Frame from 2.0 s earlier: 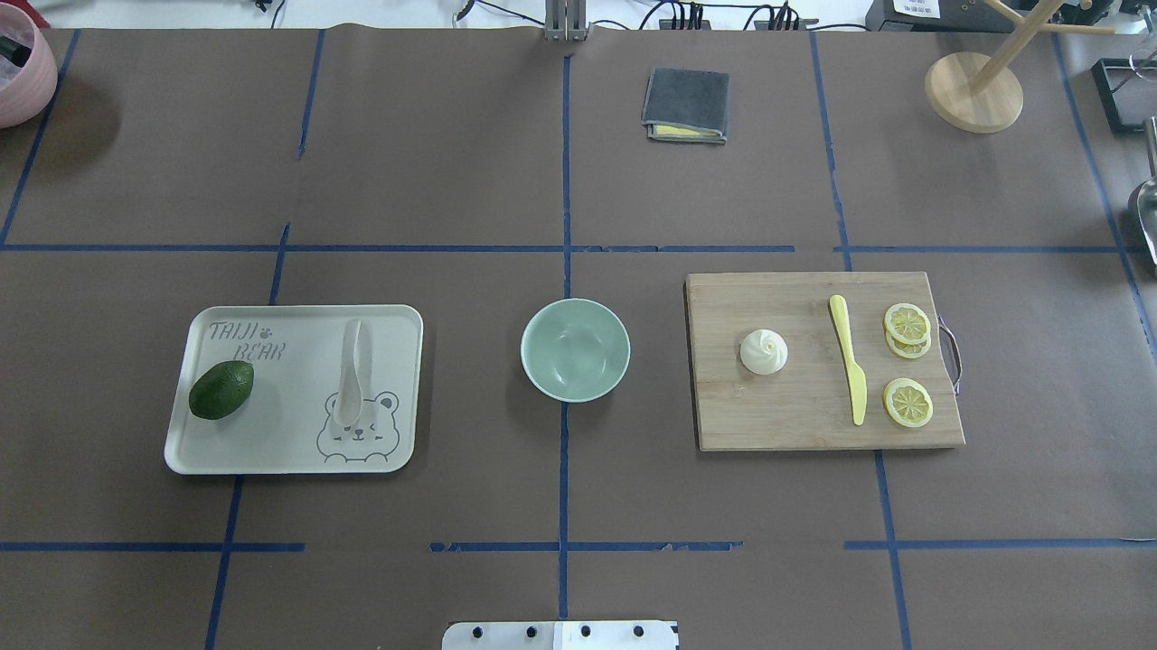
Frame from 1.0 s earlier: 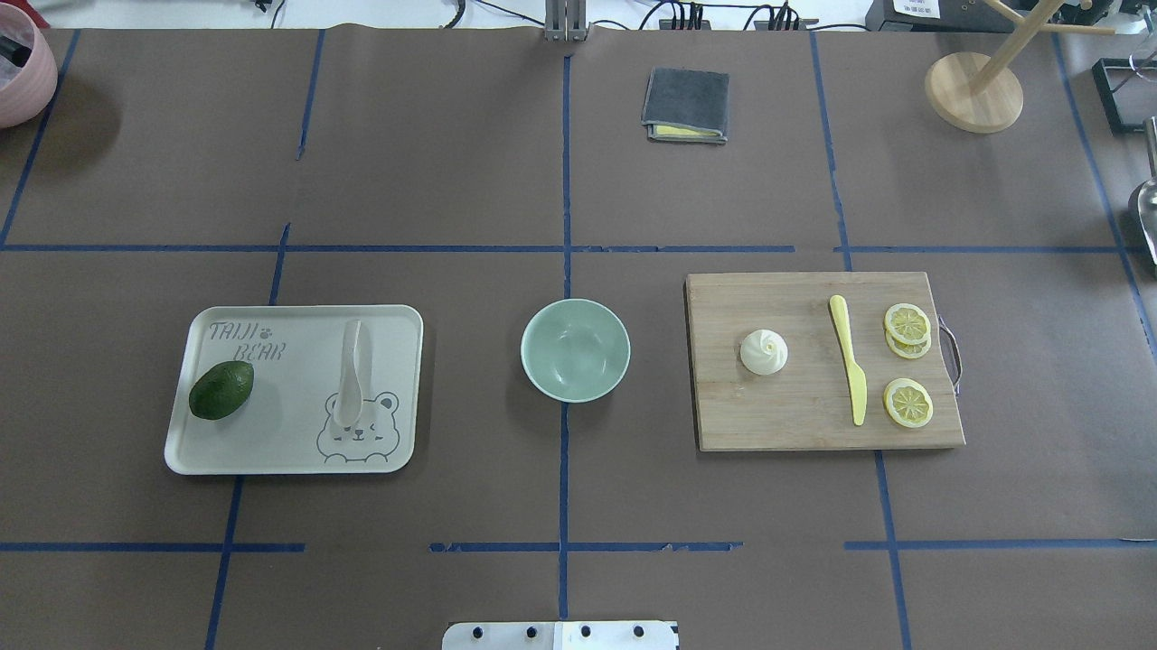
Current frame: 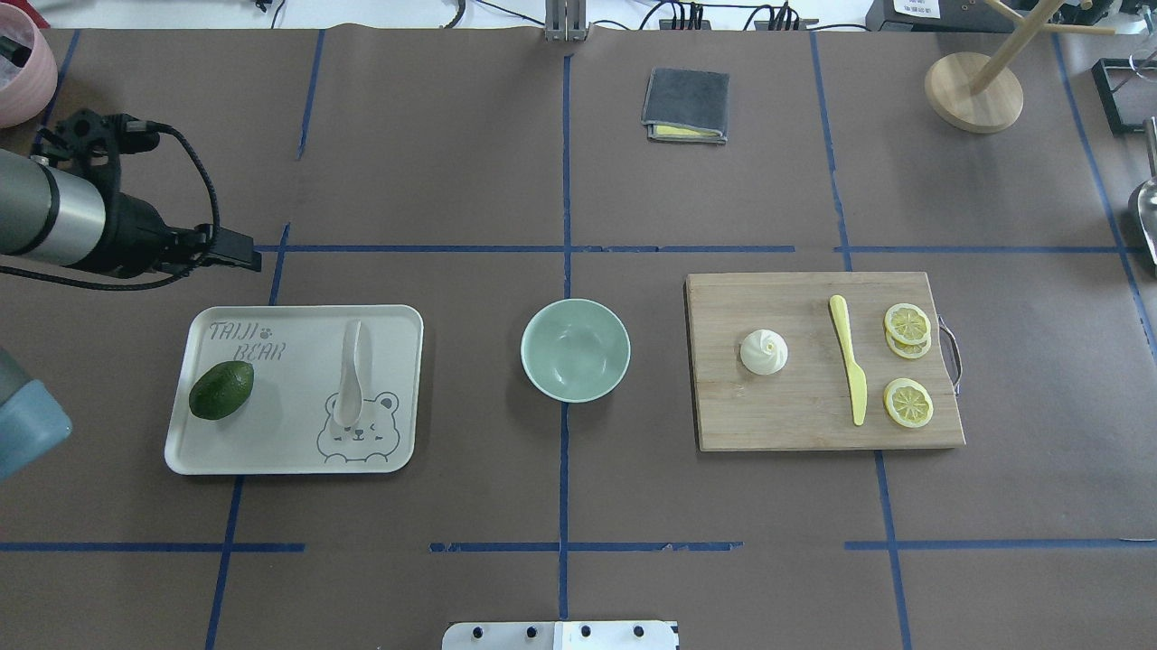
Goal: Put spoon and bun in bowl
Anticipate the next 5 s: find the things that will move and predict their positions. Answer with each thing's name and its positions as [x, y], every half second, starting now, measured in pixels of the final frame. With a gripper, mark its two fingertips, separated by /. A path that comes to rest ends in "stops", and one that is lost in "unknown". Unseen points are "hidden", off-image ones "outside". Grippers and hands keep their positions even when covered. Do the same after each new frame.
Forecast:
white ceramic spoon: [351, 376] [351, 376] [351, 376] [351, 376] [351, 376] [364, 363] [417, 331] [500, 299] [546, 291] [560, 294] [560, 294]
robot's left gripper: [192, 266]/[258, 263] [295, 316]/[354, 310] [319, 337]/[370, 332] [332, 353]/[374, 350] [347, 361]/[366, 360] [352, 358]/[364, 357] [407, 310]/[420, 308] [493, 280]/[505, 274] [536, 272]/[546, 265] [549, 277]/[560, 270] [550, 277]/[561, 271]
robot's right gripper: outside [1050, 194]/[1121, 203] [958, 199]/[1030, 211] [919, 203]/[993, 216] [912, 206]/[985, 219] [888, 211]/[961, 223] [812, 239]/[887, 248] [748, 269]/[818, 274] [721, 313]/[788, 316] [725, 338]/[791, 340] [740, 347]/[788, 349]

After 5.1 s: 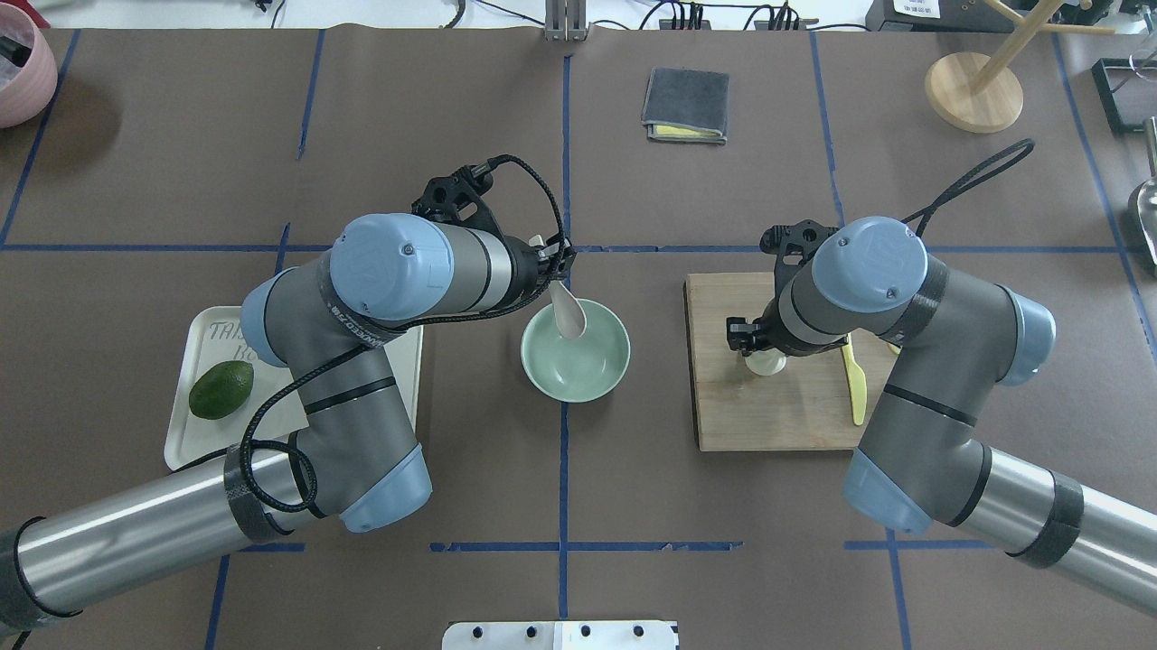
white ceramic spoon: [560, 294] [567, 306] [576, 339] stops
white steamed bun: [765, 354] [762, 352] [754, 340] [689, 307] [630, 308] [587, 334] [592, 339] [593, 354] stops
robot's left gripper: [550, 277]/[561, 271] [556, 285]/[567, 278] [534, 295]/[583, 268] [449, 252]/[517, 231] [308, 181]/[382, 181] [188, 119]/[267, 135] [107, 78]/[188, 105] [51, 58]/[134, 92] [2, 64]/[84, 96] outside outside
robot's right gripper: [743, 347]/[783, 349] [749, 345]/[766, 345] [742, 329]/[754, 330] [688, 284]/[698, 285] [597, 301]/[607, 302] [560, 325]/[583, 326] [537, 322]/[607, 327] [536, 321]/[607, 327] [553, 297]/[624, 304] [702, 226]/[776, 231] [888, 185]/[961, 179]

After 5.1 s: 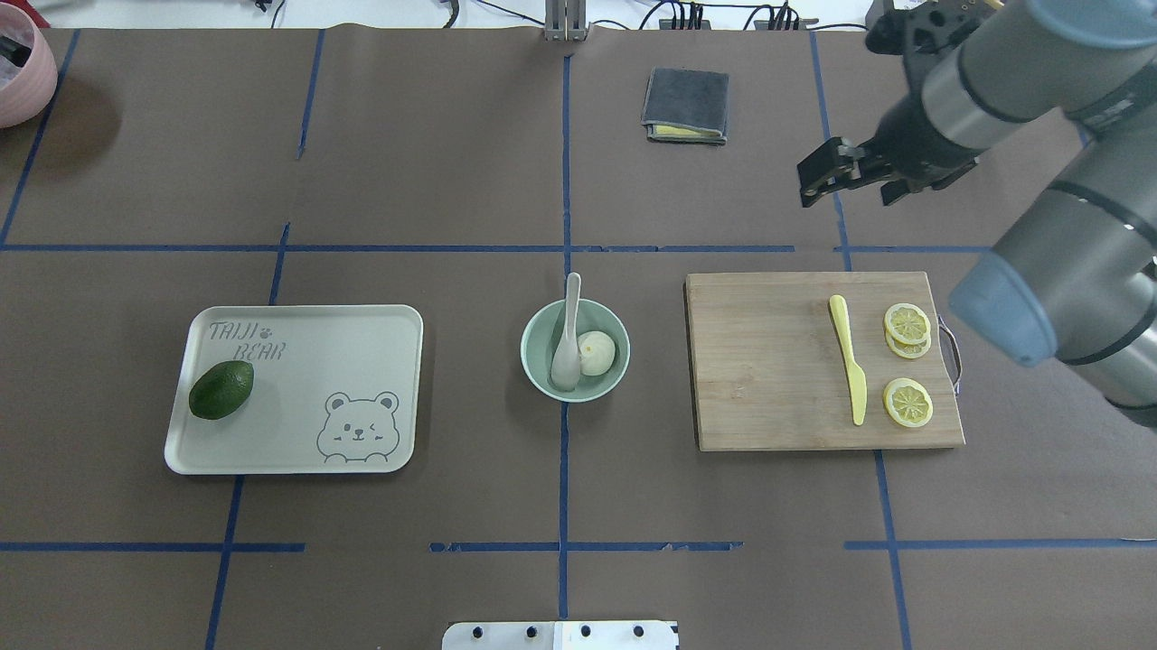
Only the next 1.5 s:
robot's right gripper: [912, 184]/[985, 176] [1117, 200]/outside outside outside

